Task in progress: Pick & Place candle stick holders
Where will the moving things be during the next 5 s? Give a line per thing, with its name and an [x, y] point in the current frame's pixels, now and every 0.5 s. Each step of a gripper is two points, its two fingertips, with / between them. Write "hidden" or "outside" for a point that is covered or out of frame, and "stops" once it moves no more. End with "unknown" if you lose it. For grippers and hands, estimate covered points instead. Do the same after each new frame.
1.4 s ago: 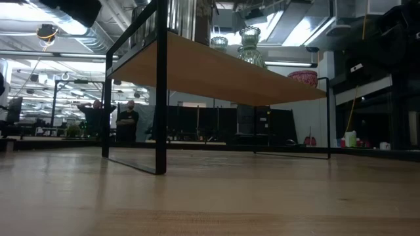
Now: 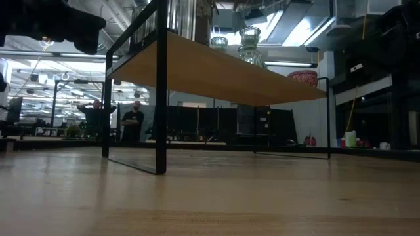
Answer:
robot's left gripper: [104, 22]/[103, 22] [102, 36]/[102, 36] [103, 40]/[103, 40] [103, 55]/[103, 55] stops

